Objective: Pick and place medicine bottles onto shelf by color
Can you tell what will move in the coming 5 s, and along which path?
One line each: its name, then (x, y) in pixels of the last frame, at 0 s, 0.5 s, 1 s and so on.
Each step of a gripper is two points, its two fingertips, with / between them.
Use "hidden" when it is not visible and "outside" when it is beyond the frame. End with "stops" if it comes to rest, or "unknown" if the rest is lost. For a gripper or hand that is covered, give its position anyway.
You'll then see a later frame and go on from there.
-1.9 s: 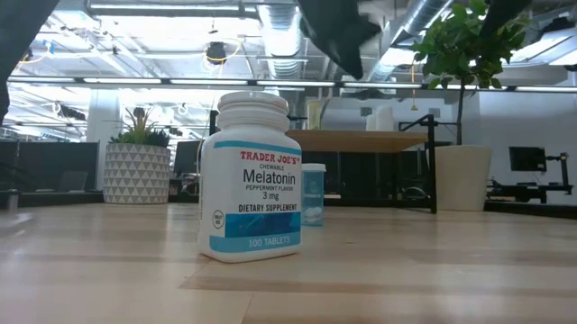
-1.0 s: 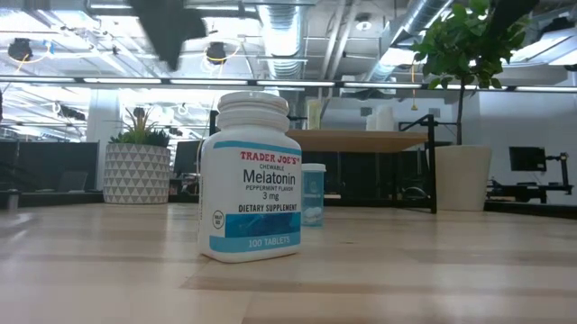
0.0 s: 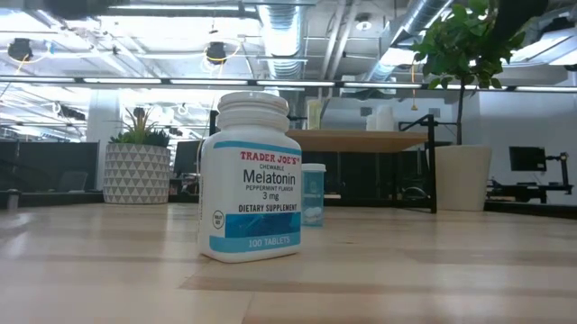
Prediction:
robot's left gripper: outside outside outside outside outside outside (14, 144)/outside outside outside outside outside
robot's right gripper: (498, 36)/(498, 43) outside outside outside outside outside outside outside outside outside outside

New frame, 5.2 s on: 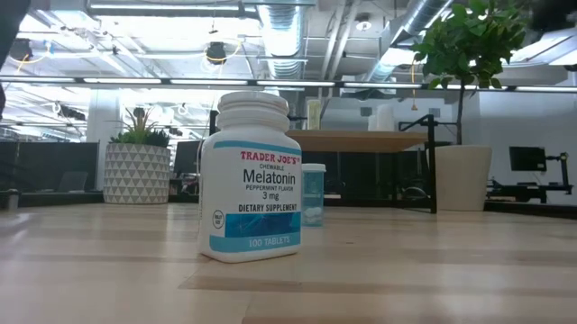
white pill bottle: hidden (291, 27) (299, 61) (304, 83) (292, 98) (284, 113) (282, 116) (287, 118) (308, 123) (341, 129) (341, 129)
robot's left gripper: outside (305, 41)/(305, 39) (299, 64)/(301, 63) (310, 83)/(312, 83) (292, 95)/(294, 94) (283, 109)/(285, 106) (283, 109)/(285, 107) (281, 111)/(284, 107) (281, 111)/(284, 107) (282, 111)/(284, 107) (275, 45)/(277, 38)
robot's right gripper: (529, 31)/(520, 34) (462, 71)/(463, 67) (448, 85)/(450, 80) (445, 91)/(446, 85) (447, 92)/(448, 86) (451, 92)/(451, 86) (454, 88)/(454, 83) (454, 88)/(454, 83) (456, 90)/(456, 84) (456, 90)/(457, 84) (407, 23)/(411, 19)

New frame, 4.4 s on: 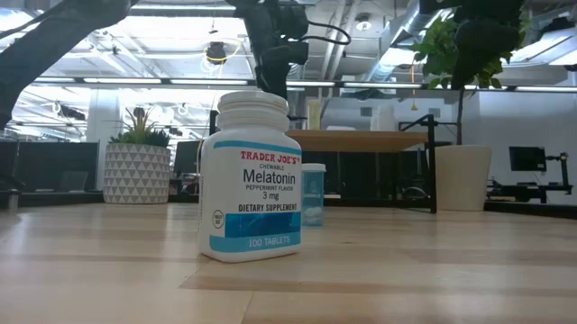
white pill bottle: (341, 129) (341, 129) (341, 129) (341, 129) (341, 129) (341, 129) (341, 129) (341, 129) (341, 129) (341, 129) (342, 117)
robot's left gripper: (282, 111)/(284, 107) (278, 62)/(279, 56) (253, 8)/outside (241, 10)/outside (173, 58)/(163, 42) (167, 81)/(158, 63) (163, 88)/(152, 70) (172, 77)/(158, 60) (172, 85)/(159, 68) stops
robot's right gripper: (456, 90)/(457, 84) (418, 44)/(421, 39) outside (333, 56)/(337, 57) (328, 92)/(329, 92) (337, 93)/(338, 97) (336, 94)/(332, 100) (336, 115)/(331, 119) (337, 128)/(330, 132) (338, 135)/(331, 137) (338, 135)/(334, 137)

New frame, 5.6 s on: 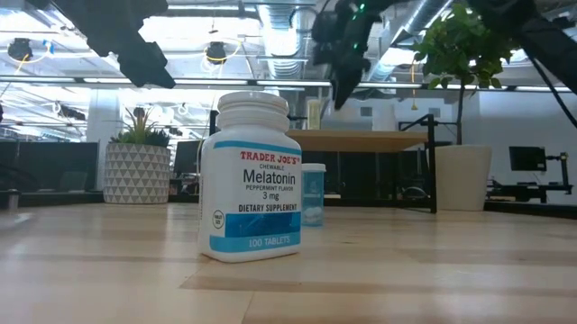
white pill bottle: (343, 103) (350, 41) (339, 14) (302, 36) (295, 33) (295, 24) (307, 46) (319, 60) (309, 40) (362, 19) (375, 26)
robot's left gripper: (172, 86)/(159, 68) (172, 86)/(158, 68) (172, 86)/(157, 70) (171, 93)/(156, 78) (171, 104)/(157, 91) (174, 102)/(161, 89) (174, 102)/(160, 90) (177, 104)/(165, 94) (179, 104)/(170, 93) (182, 104)/(175, 95) (183, 104)/(176, 95)
robot's right gripper: (338, 109)/(336, 110) (342, 24)/(339, 29) outside (286, 16)/(283, 22) (329, 32)/(325, 40) outside/(309, 5) (288, 41)/(287, 46) (312, 53)/(312, 58) (298, 35)/(298, 40) (351, 10)/(350, 16) (367, 16)/(366, 21)

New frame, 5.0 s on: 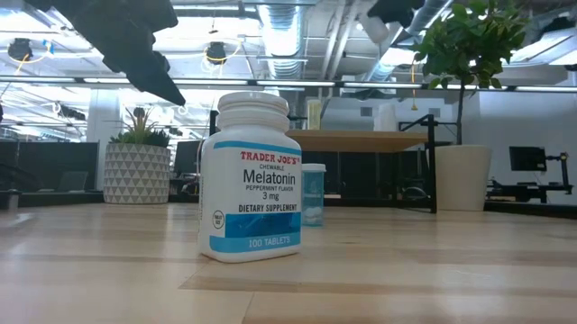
white pill bottle: (375, 26) (368, 55) (367, 69) (363, 89) (357, 105) (353, 115) stops
robot's right gripper: (367, 16)/(366, 21) (359, 47)/(361, 50) (361, 56)/(365, 58) (354, 75)/(360, 77) (351, 97)/(359, 98) (344, 105)/(352, 106) (344, 103)/(352, 104) (342, 107)/(356, 109) (335, 92)/(353, 95) (367, 49)/(383, 46) (422, 83)/(429, 86)

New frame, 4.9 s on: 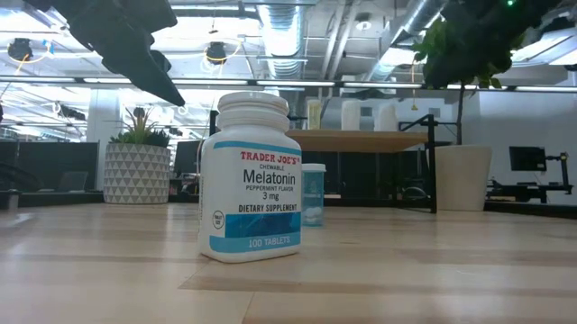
robot's left gripper: (182, 105)/(174, 97) (183, 104)/(174, 98) (183, 104)/(174, 98) (183, 104)/(174, 98) (183, 105)/(174, 98) (183, 105)/(174, 98) (182, 105)/(174, 99) (182, 105)/(174, 98) (183, 105)/(174, 98) (240, 61)/(235, 46) (336, 72)/(344, 72)
robot's right gripper: (426, 82)/(433, 86) (401, 107)/(405, 108) (390, 118)/(394, 119) (385, 113)/(390, 114) (391, 116)/(395, 116) (381, 109)/(384, 111) (377, 117)/(381, 117) (381, 120)/(385, 120) (372, 95)/(376, 97) (388, 64)/(389, 66) (430, 61)/(431, 62)

